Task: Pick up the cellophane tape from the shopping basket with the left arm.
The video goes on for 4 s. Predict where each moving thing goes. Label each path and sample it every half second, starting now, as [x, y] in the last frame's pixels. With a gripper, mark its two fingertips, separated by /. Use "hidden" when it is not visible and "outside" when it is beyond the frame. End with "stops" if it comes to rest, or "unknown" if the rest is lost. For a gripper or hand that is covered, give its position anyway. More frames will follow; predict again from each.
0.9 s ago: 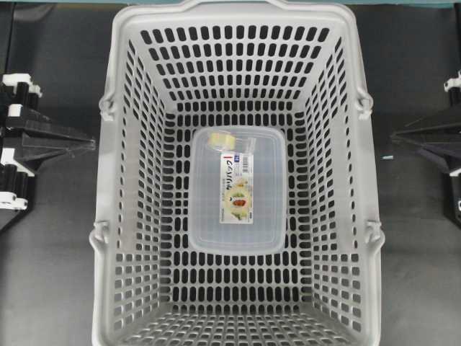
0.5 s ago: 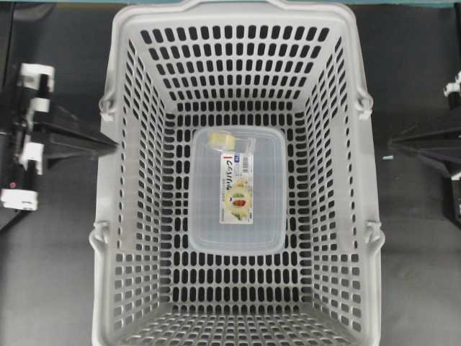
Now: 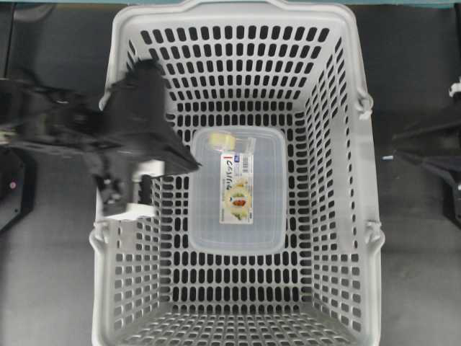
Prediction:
small yellowish cellophane tape roll: [237, 200] [237, 200] [237, 200] hidden hidden hidden hidden hidden [232, 190]
robot's left gripper: [195, 162]/[195, 167] [228, 174]/[228, 179] [240, 160]/[236, 213] [246, 172]/[242, 222] [242, 179]/[237, 227] [245, 187]/[241, 217] [252, 159]/[248, 196] [250, 164]/[246, 202] [249, 164]/[245, 202]
robot's right gripper: [413, 164]/[411, 135] [419, 180]/[413, 117] [422, 179]/[416, 116] [425, 179]/[419, 115] [430, 178]/[423, 115] [429, 179]/[422, 115] [432, 178]/[425, 114] stops

